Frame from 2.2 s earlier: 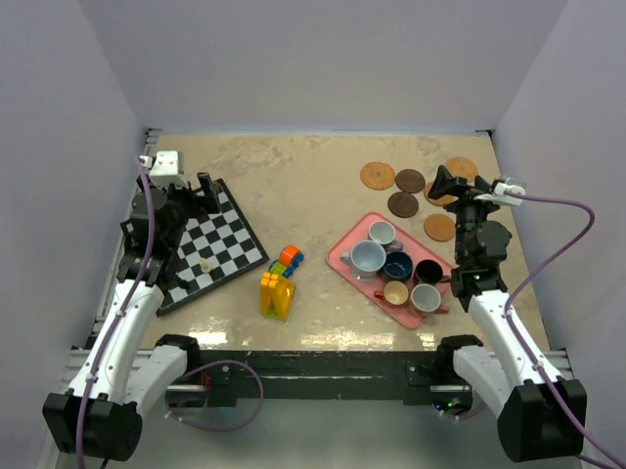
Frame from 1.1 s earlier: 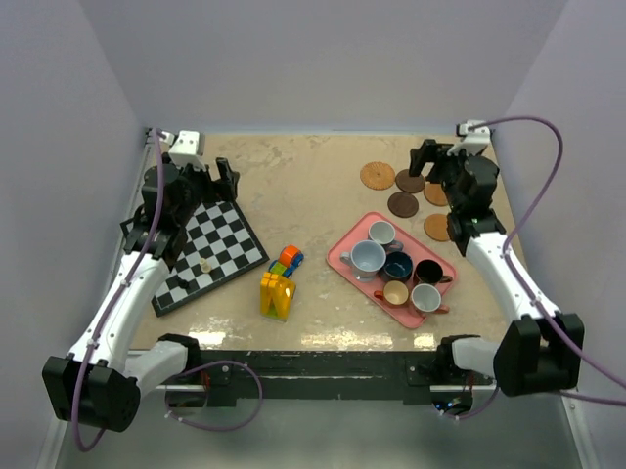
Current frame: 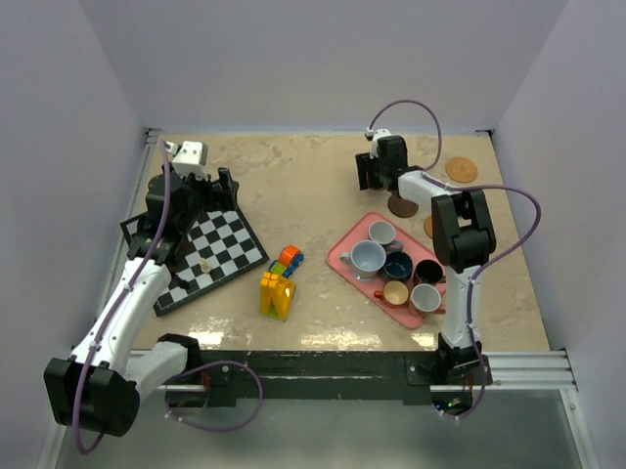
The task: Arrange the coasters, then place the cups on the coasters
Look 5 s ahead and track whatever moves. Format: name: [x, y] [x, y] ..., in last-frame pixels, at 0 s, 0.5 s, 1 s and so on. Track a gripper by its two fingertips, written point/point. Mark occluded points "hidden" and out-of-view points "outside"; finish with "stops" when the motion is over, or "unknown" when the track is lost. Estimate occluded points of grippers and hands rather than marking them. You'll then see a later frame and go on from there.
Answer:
woven tan coaster: hidden hidden hidden [317, 180] [290, 184] [290, 184] [290, 184] hidden hidden hidden hidden
robot's left gripper: [202, 179]/[237, 183] [202, 179]/[237, 183] [202, 179]/[237, 183] [202, 179]/[237, 183] [201, 175]/[236, 179] [207, 173]/[242, 180] [259, 181]/[287, 192] [284, 186]/[305, 197] [288, 193]/[305, 202] [286, 189]/[302, 199] [288, 186]/[302, 196]
robot's right gripper: [362, 181]/[381, 177] [364, 180]/[377, 177] [351, 182]/[362, 178] [301, 193]/[312, 187] [276, 195]/[290, 189] [275, 169]/[297, 157] [349, 157]/[376, 153] [361, 153]/[392, 149] stops

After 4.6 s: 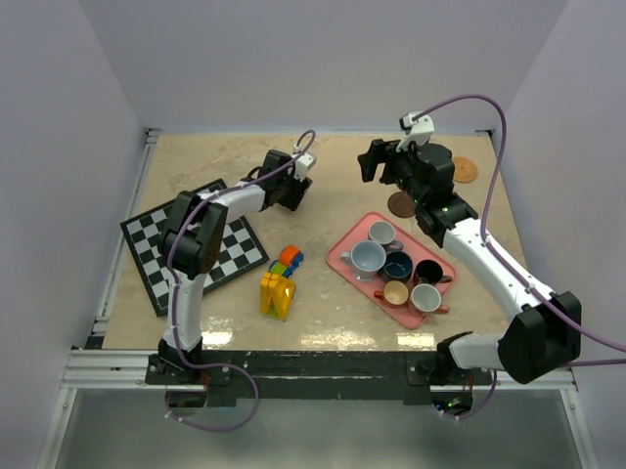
woven tan coaster: [462, 170] [462, 170] [462, 170] [462, 170] [462, 170] hidden hidden [462, 170] [461, 168] [453, 166] [424, 163]
robot's left gripper: [286, 192]/[300, 201] [288, 182]/[301, 190] [267, 172]/[281, 178] [259, 171]/[273, 176] [262, 160]/[286, 170] [235, 155]/[268, 163] [223, 166]/[258, 174] [229, 167]/[260, 174] [233, 170]/[262, 177] stops
robot's right gripper: [360, 156]/[390, 151] [359, 157]/[389, 151] [359, 157]/[389, 151] [358, 158]/[388, 153] [359, 157]/[392, 152] [405, 145]/[438, 148] [427, 165]/[449, 169] [445, 161]/[464, 165] [446, 166]/[461, 168] [442, 164]/[453, 166] [408, 161]/[419, 162]

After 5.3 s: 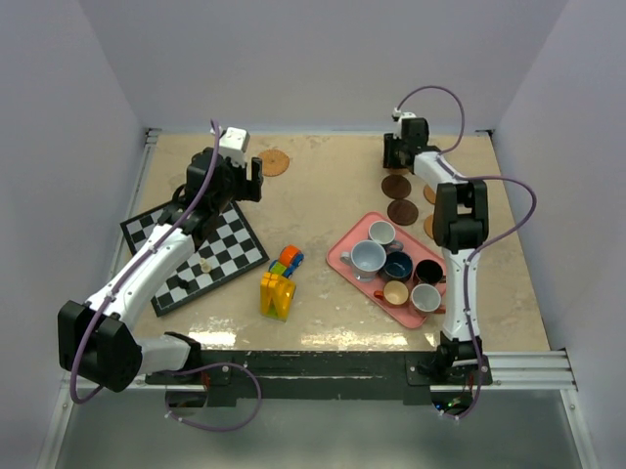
woven tan coaster: [400, 162] [367, 168] [342, 171] [330, 170] [325, 169] stops
robot's right gripper: [384, 163]/[395, 163] [353, 169]/[364, 167] [326, 176]/[336, 174] [317, 171]/[328, 169] [313, 170]/[324, 168] [310, 170]/[321, 168] [303, 171]/[321, 168] [300, 148]/[326, 141] [321, 159]/[343, 153] [330, 177]/[344, 172] [330, 182]/[343, 177]

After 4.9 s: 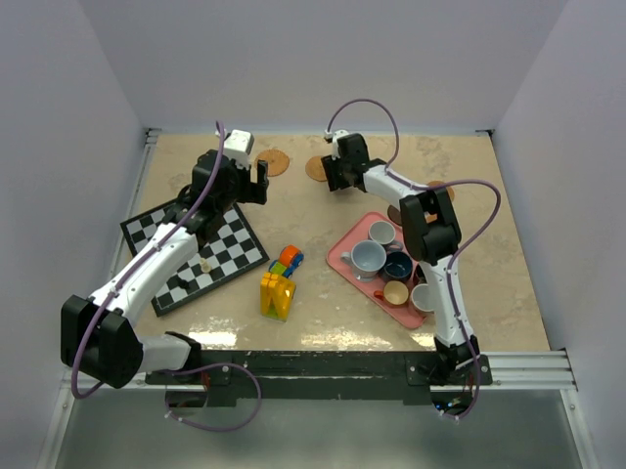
woven tan coaster: [322, 168] [319, 167] [316, 165] [310, 163] stops
dark brown wooden coaster: hidden hidden hidden [394, 188] [394, 188] [394, 188] [394, 188] [394, 188] [392, 188] [377, 185] [355, 181]
robot's right gripper: [331, 184]/[344, 179] [324, 179]/[336, 172] [318, 178]/[329, 171] [311, 180]/[321, 172] [311, 187]/[328, 175] [331, 153]/[356, 143] [394, 180]/[416, 181] [394, 189]/[410, 190] [398, 188]/[408, 189] [382, 189]/[392, 190] [357, 187]/[366, 186]

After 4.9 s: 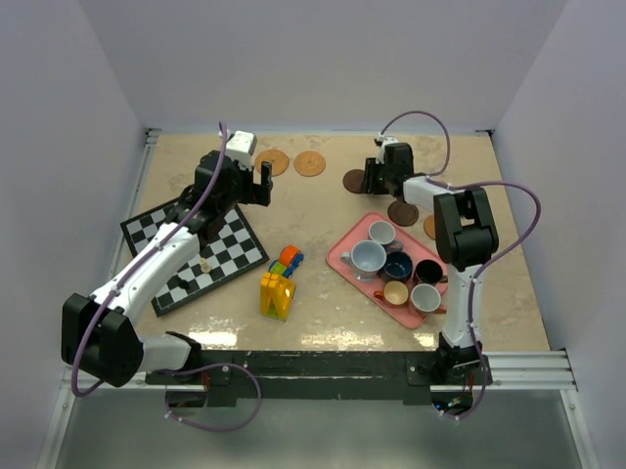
dark brown wooden coaster: [358, 181] [347, 183] [337, 185] [332, 186] stops
robot's right gripper: [362, 187]/[372, 187] [351, 188]/[360, 187] [342, 191]/[351, 190] [337, 191]/[346, 190] [334, 192]/[344, 190] [331, 191]/[346, 189] [330, 191]/[353, 188] [347, 160]/[372, 157] [401, 203]/[421, 205] [403, 211]/[420, 213] [410, 212]/[419, 214]

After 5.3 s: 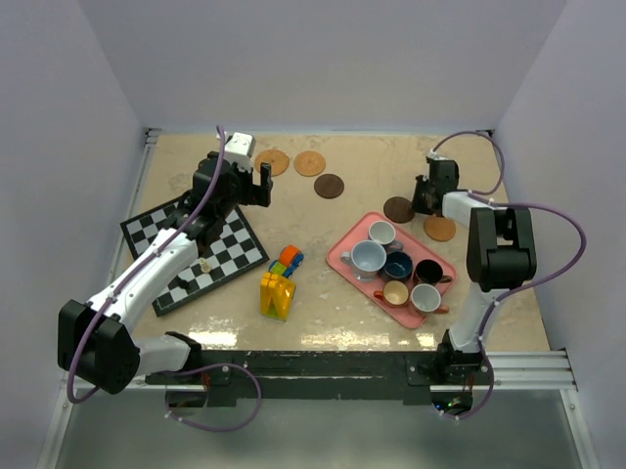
dark brown wooden coaster: [399, 210] [385, 197] [373, 191] [369, 187] [369, 187] stops
robot's right gripper: [411, 207]/[414, 208] [399, 196]/[401, 196] [383, 186]/[384, 186] [383, 181]/[383, 181] [381, 183]/[386, 184] [379, 186]/[387, 187] [379, 182]/[381, 182] [380, 179]/[381, 179] [380, 178]/[381, 178] [378, 177]/[382, 178] [366, 178]/[387, 178]

